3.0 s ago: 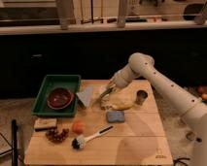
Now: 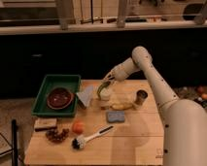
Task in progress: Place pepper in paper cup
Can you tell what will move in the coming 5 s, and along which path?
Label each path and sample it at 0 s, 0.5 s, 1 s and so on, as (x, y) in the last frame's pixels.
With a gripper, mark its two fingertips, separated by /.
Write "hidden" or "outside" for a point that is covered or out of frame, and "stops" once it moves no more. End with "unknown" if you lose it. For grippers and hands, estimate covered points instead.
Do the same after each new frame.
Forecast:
green pepper: (103, 88) (103, 88) (103, 89) (101, 89) (100, 89) (99, 88) (98, 88) (99, 87) (103, 90) stops
robot's right gripper: (105, 86)/(104, 85) (106, 87)/(105, 85) (105, 88)/(104, 86) (104, 88)/(103, 87) (103, 89)/(103, 87) (102, 89)/(102, 88) (101, 90)/(100, 86) (104, 95)/(99, 80) (106, 96)/(100, 78) stops

